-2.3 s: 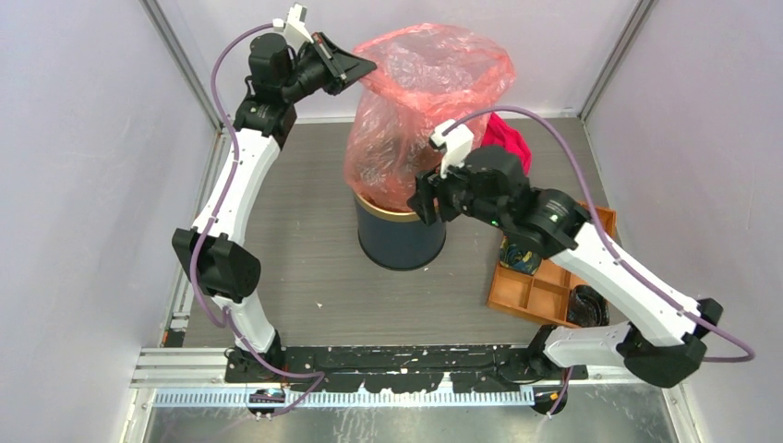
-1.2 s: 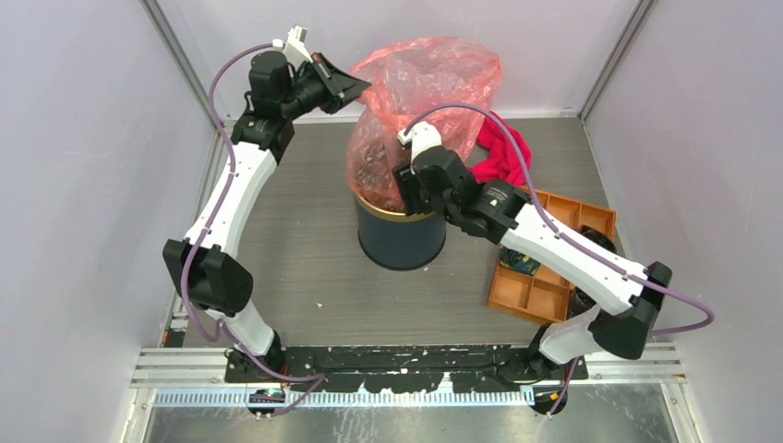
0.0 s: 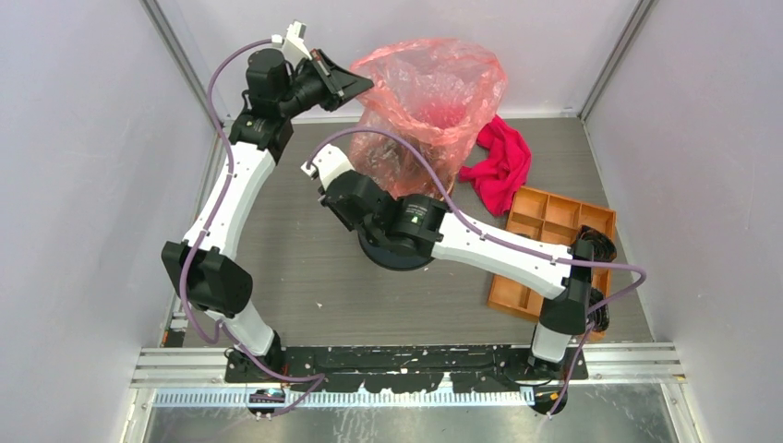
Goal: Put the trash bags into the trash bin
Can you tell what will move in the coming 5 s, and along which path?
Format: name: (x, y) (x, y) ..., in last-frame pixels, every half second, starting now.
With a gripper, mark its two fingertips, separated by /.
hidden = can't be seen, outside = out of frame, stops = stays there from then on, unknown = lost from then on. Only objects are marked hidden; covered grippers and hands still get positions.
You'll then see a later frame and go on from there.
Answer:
translucent red trash bag: (425, 115) (425, 115) (415, 118) (405, 125) (400, 131) (397, 136) (392, 142) (386, 151) (385, 158) (388, 163) (394, 162)
robot's left gripper: (371, 83)/(371, 82) (372, 84)/(372, 83) (364, 100)/(364, 100) (352, 108)/(353, 107) (348, 125)/(349, 125) (342, 137)/(343, 137) (341, 158)/(341, 158) (340, 163)/(340, 162) (345, 188)/(346, 187) (359, 187)/(359, 186) (364, 183)/(365, 183)
robot's right gripper: (343, 198)/(350, 193) (384, 180)/(391, 177) (358, 196)/(378, 184) (401, 175)/(437, 164) (485, 154)/(518, 161) (479, 146)/(507, 156) (449, 143)/(476, 152) (452, 165)/(483, 173) (464, 115)/(497, 129) (445, 129)/(481, 136) (422, 152)/(452, 149)

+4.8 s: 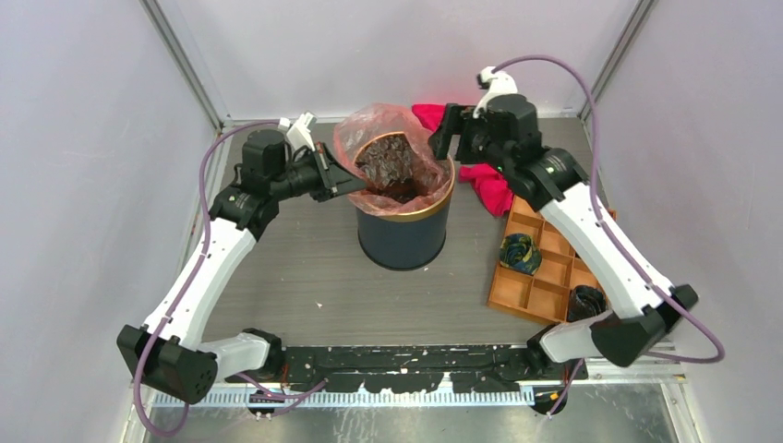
robot's left gripper: (365, 183)/(365, 183) (362, 182)/(363, 182) (356, 194)/(357, 194) (354, 205)/(354, 204) (354, 205)/(354, 205) (353, 205)/(354, 205) (351, 207)/(351, 207) (350, 211)/(351, 211) (350, 211)/(351, 211) (345, 205)/(355, 203) (336, 186)/(355, 182)
robot's right gripper: (430, 141)/(465, 141) (439, 150)/(443, 150) (477, 157)/(477, 157) (468, 166)/(494, 168) (454, 179)/(483, 184) (464, 183)/(465, 183) (472, 193)/(473, 193) (467, 198)/(474, 200) (451, 183)/(468, 189) (457, 195)/(458, 195) (454, 196)/(460, 197)

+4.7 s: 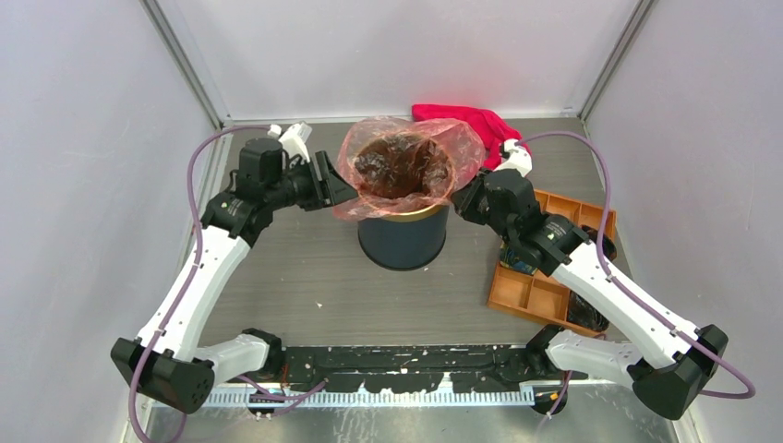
robot's left gripper: (341, 195)/(357, 192) (342, 180)/(346, 179) (340, 194)/(341, 194) (342, 183)/(342, 183) (336, 177)/(348, 173) (332, 162)/(351, 159) (340, 144)/(359, 145) (353, 134)/(354, 134) (354, 142)/(355, 142) (357, 153)/(357, 153) (352, 162)/(355, 162)
robot's right gripper: (454, 195)/(458, 197) (458, 197)/(459, 197) (458, 212)/(459, 212) (459, 209)/(468, 210) (449, 203)/(485, 201) (461, 172)/(496, 174) (462, 161)/(484, 163) (467, 157)/(473, 157) (461, 158)/(466, 159) (461, 164)/(467, 165) (458, 172)/(475, 176)

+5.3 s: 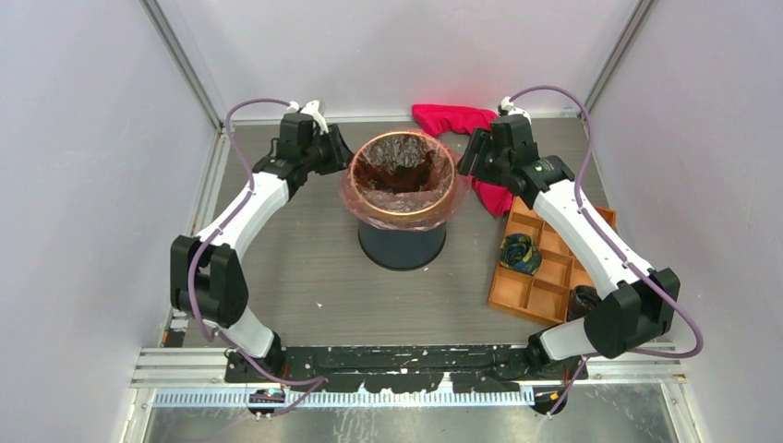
robot's left gripper: (344, 161)/(355, 158) (327, 163)/(344, 157) (329, 185)/(341, 177) (339, 190)/(343, 185) (336, 188)/(341, 182) (340, 194)/(342, 192) (342, 198)/(342, 197) (340, 200)/(340, 199) stops
robot's right gripper: (460, 166)/(483, 173) (465, 171)/(485, 178) (463, 182)/(477, 188) (466, 191)/(472, 194) (467, 188)/(473, 191) (467, 188)/(472, 191) (470, 198)/(473, 199) (470, 194)/(472, 195) (470, 199)/(474, 201) (472, 193)/(485, 199) (464, 146)/(473, 148)

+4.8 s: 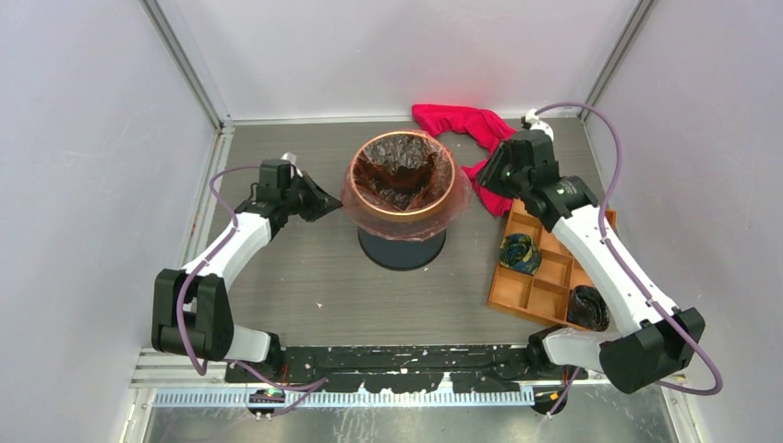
robot's left gripper: (340, 204)/(341, 204) (340, 204)/(341, 204) (338, 205)/(341, 202) (319, 193)/(330, 185) (325, 170)/(337, 164) (341, 176)/(351, 170) (343, 179)/(353, 173) (346, 189)/(355, 184) stops
robot's right gripper: (478, 176)/(489, 181) (420, 151)/(426, 151) (404, 148)/(413, 146) (397, 182)/(402, 180) (398, 198)/(398, 198) (406, 216)/(406, 216) (404, 219)/(405, 218) (404, 224)/(405, 223) (406, 227)/(406, 227) (407, 235)/(408, 234) (407, 243)/(408, 243)

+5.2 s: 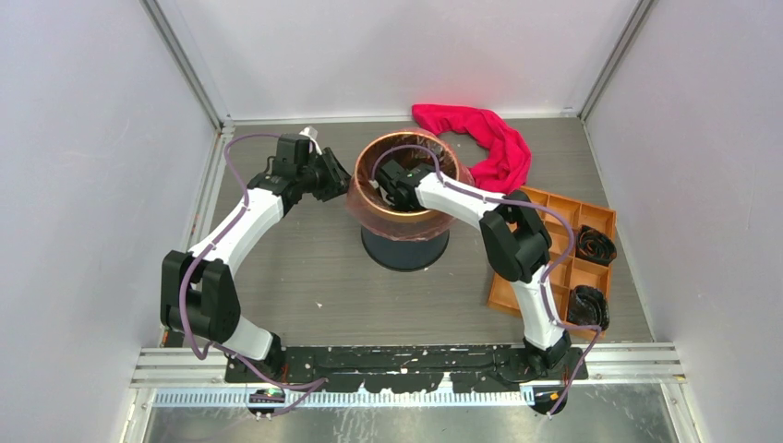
robot's left gripper: (350, 190)/(358, 184) (350, 189)/(358, 184) (349, 189)/(358, 184) (349, 189)/(358, 184) (332, 181)/(347, 173) (334, 118)/(352, 117) (361, 138)/(374, 141) stops

